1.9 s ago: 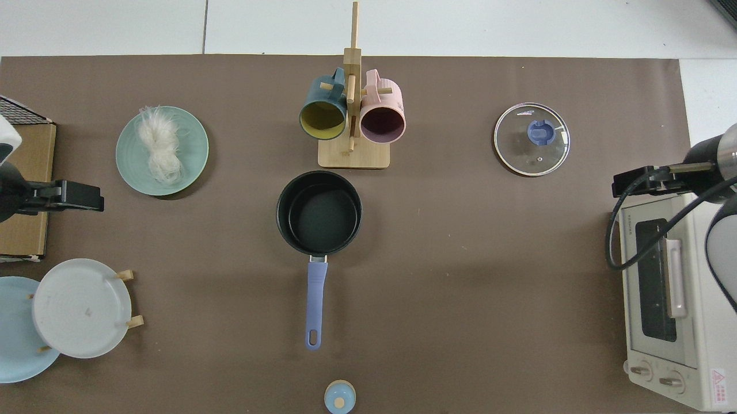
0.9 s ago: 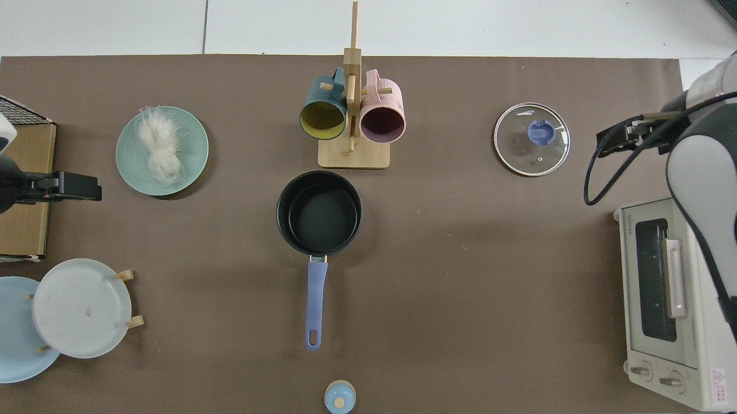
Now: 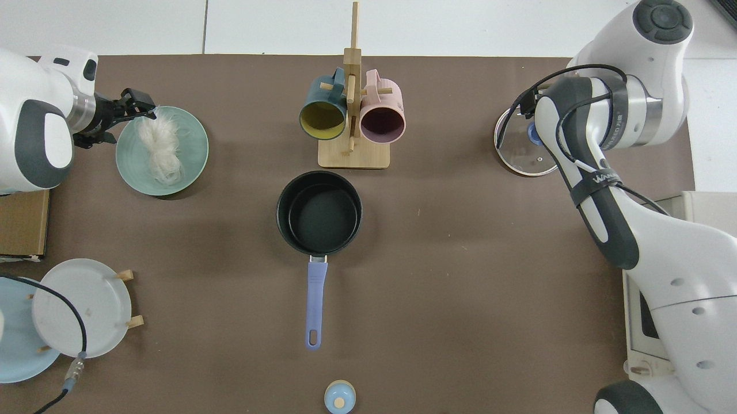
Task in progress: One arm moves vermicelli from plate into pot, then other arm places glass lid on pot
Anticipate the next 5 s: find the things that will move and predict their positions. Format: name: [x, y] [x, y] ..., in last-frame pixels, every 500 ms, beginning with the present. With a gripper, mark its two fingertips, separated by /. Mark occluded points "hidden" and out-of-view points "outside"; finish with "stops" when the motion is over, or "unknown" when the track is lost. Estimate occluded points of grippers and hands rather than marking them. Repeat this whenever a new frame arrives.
white vermicelli bundle: [161, 145] [161, 145] [161, 145] [168, 143] [201, 143] [268, 186] [307, 218] [321, 220] [324, 216] stops
glass lid with blue knob: [531, 139] [531, 139] [531, 139] [531, 139] [531, 139] [529, 139] [530, 136] [540, 128] [572, 142] [575, 154] [503, 172]
robot's left gripper: [150, 114]/[112, 137] [167, 117]/[130, 135] [180, 131]/[143, 146] [177, 135]/[158, 142] [211, 131]/[192, 138] [296, 169]/[278, 176] [317, 202]/[298, 207] [328, 203]/[310, 208] [331, 200]/[306, 209] [260, 167]/[214, 182] [145, 173]/[86, 184]
robot's right gripper: [571, 109]/[528, 113] [564, 113]/[523, 117] [556, 116]/[516, 119] [555, 120]/[515, 124] [557, 125]/[517, 128] [550, 127]/[523, 129] [551, 122]/[523, 125] [565, 114]/[534, 117] [602, 127]/[566, 130] [608, 138]/[572, 142] [546, 149]/[509, 152]

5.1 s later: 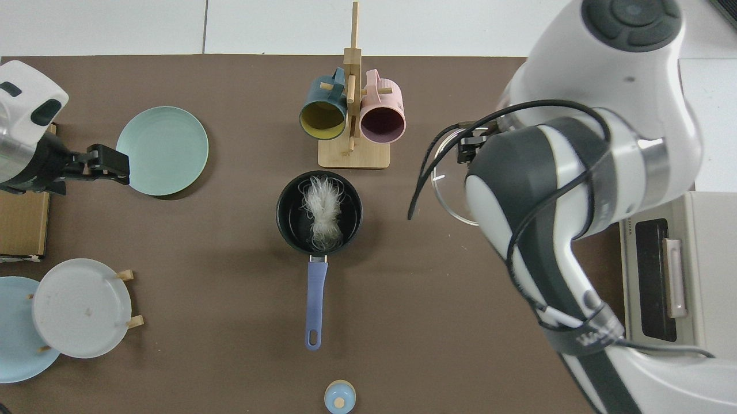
glass lid with blue knob: [483, 176] [325, 204] hidden hidden hidden hidden hidden hidden [318, 215] stops
robot's left gripper: [126, 178]/[66, 188] [111, 182]/[53, 192] stops
robot's right gripper: [514, 158]/[477, 160] [375, 204]/[341, 201] [351, 201]/[320, 199] [334, 206]/[304, 205] [334, 205]/[303, 204] [337, 205]/[299, 204] [340, 204]/[294, 203] [347, 198]/[298, 195] [423, 168]/[361, 160] [551, 161]/[483, 155] [635, 180]/[574, 170]

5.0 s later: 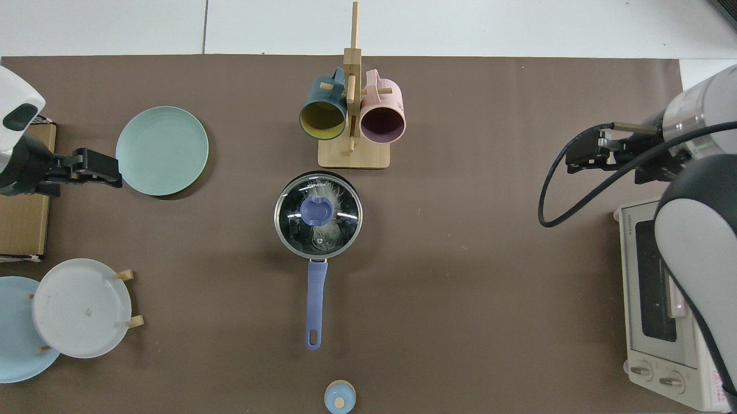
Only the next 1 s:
robot's right gripper: [636, 177]/[574, 168] [600, 206]/[547, 198] [609, 213]/[557, 204]

